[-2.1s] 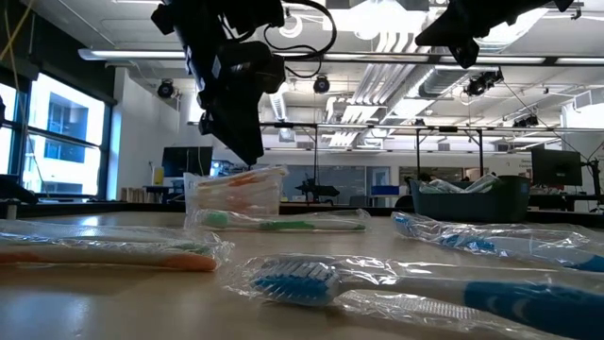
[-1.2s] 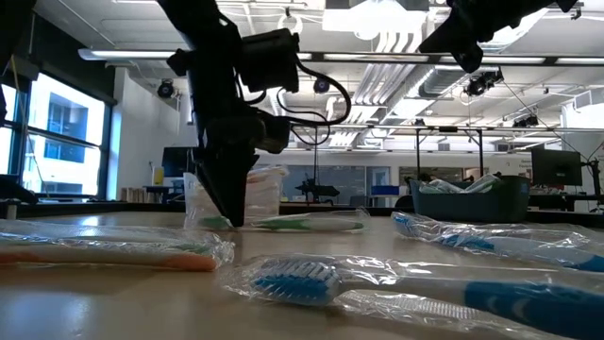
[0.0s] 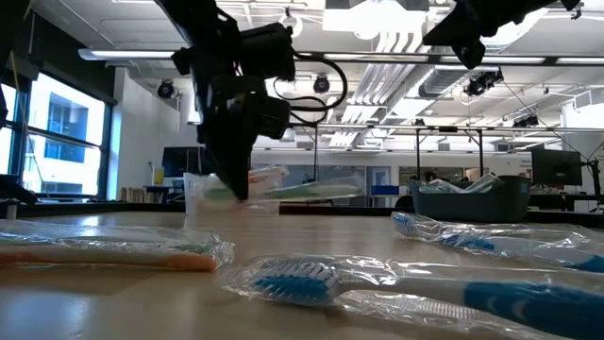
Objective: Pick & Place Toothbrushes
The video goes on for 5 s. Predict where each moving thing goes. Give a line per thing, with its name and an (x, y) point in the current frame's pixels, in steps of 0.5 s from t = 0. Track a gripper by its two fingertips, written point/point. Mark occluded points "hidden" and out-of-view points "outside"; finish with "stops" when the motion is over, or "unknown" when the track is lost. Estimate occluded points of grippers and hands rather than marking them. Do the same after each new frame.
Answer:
green wrapped toothbrush: (281, 192) (316, 132) (351, 73) (353, 61) (356, 49) stops
robot's left gripper: (239, 203)/(240, 203) (277, 151)/(277, 151) (330, 98)/(330, 98) (348, 66)/(348, 66) stops
robot's right gripper: (423, 43)/(422, 43) (438, 17)/(438, 17) (439, 15)/(439, 15) (432, 19)/(432, 19) (419, 38)/(419, 38) (418, 36)/(417, 44) (397, 37)/(394, 51) (362, 46)/(359, 60) (349, 33)/(347, 42) (348, 38)/(348, 40) (348, 38)/(348, 40)

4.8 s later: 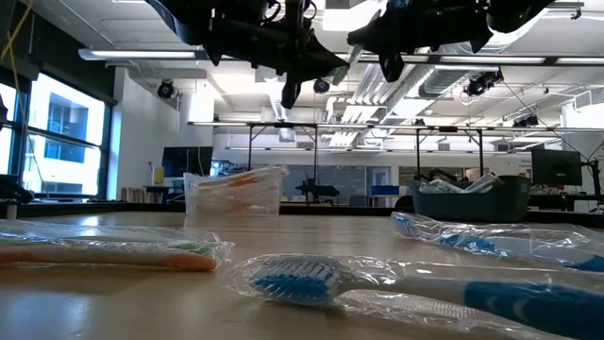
green wrapped toothbrush: (357, 48) (357, 48) (357, 48) (356, 49) (390, 81) (424, 113) (453, 137) (462, 130) (461, 149) (459, 163) (459, 172)
robot's left gripper: (346, 71)/(346, 71) (345, 75)/(347, 69) (342, 84)/(348, 66) (342, 85)/(348, 68) (319, 93)/(326, 79) (276, 77)/(281, 62) stops
robot's right gripper: (348, 38)/(348, 40) (348, 38)/(348, 39) (349, 38)/(348, 40) (348, 41)/(348, 42) (375, 61)/(375, 62) (423, 105)/(424, 105) (447, 149)/(448, 149) (453, 132)/(454, 132) (454, 157)/(455, 157) (458, 172)/(458, 172) (456, 174)/(458, 173)

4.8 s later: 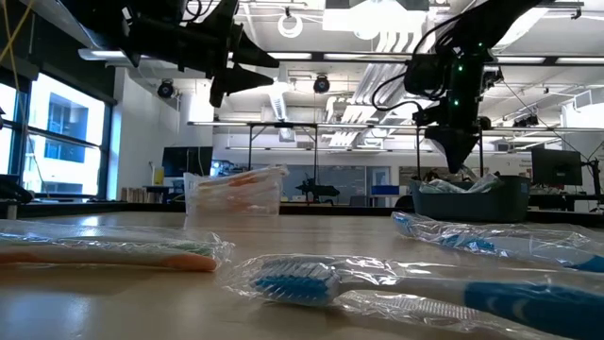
green wrapped toothbrush: (459, 167) (459, 179) (459, 186) stops
robot's left gripper: (274, 81)/(279, 65) (274, 81)/(279, 65) (273, 84)/(278, 68) (273, 84)/(278, 68) (273, 85)/(279, 67) (273, 86)/(279, 66) (273, 86)/(279, 66) (275, 79)/(281, 60) (278, 66)/(284, 45) (276, 68)/(283, 48) (273, 81)/(279, 62)
robot's right gripper: (456, 173)/(457, 173) (456, 174)/(459, 172) (452, 155)/(458, 152) (429, 132)/(431, 134) (395, 104)/(395, 104) (389, 93)/(389, 93) (390, 92)/(390, 92) (395, 73)/(395, 73) (398, 67)/(397, 67) (391, 57)/(391, 58) (390, 42)/(391, 42)

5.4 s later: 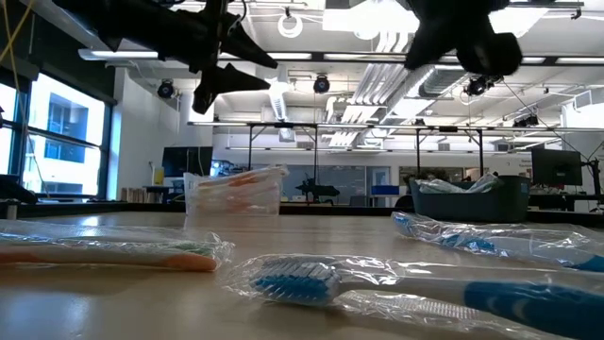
blue wrapped toothbrush: (504, 245) (504, 245) (504, 245) (504, 245) (506, 245) (518, 245) (510, 242) (490, 181) (434, 55) (429, 8) (391, 4)
robot's left gripper: (271, 85)/(277, 66) (271, 85)/(277, 66) (269, 90)/(275, 71) (267, 95)/(273, 76) (267, 95)/(273, 76) (267, 95)/(273, 77) (267, 95)/(273, 77) (268, 93)/(274, 75) (268, 93)/(274, 74) (281, 56)/(285, 33) outside
robot's right gripper: (407, 65)/(407, 65) (476, 153)/(477, 153) (463, 182)/(488, 194) (443, 181)/(469, 194) (450, 224)/(479, 236) (479, 259)/(504, 263) (478, 256)/(483, 256) (461, 179)/(462, 179) (421, 48)/(421, 48) outside outside

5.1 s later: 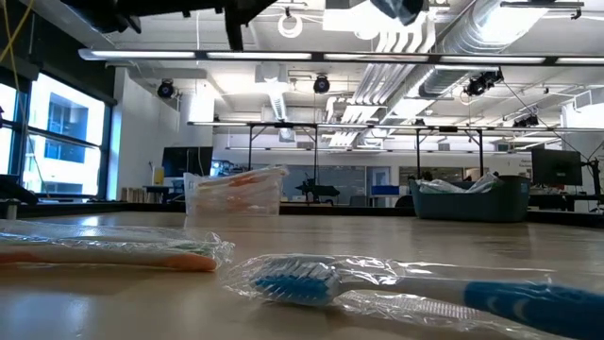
blue wrapped toothbrush: (386, 4) (363, 8) (369, 6) (366, 6) (356, 13) (354, 14) hidden hidden (68, 19) hidden hidden
robot's right gripper: outside outside outside outside outside outside outside (394, 13)/(393, 34) (379, 45)/(380, 65) stops

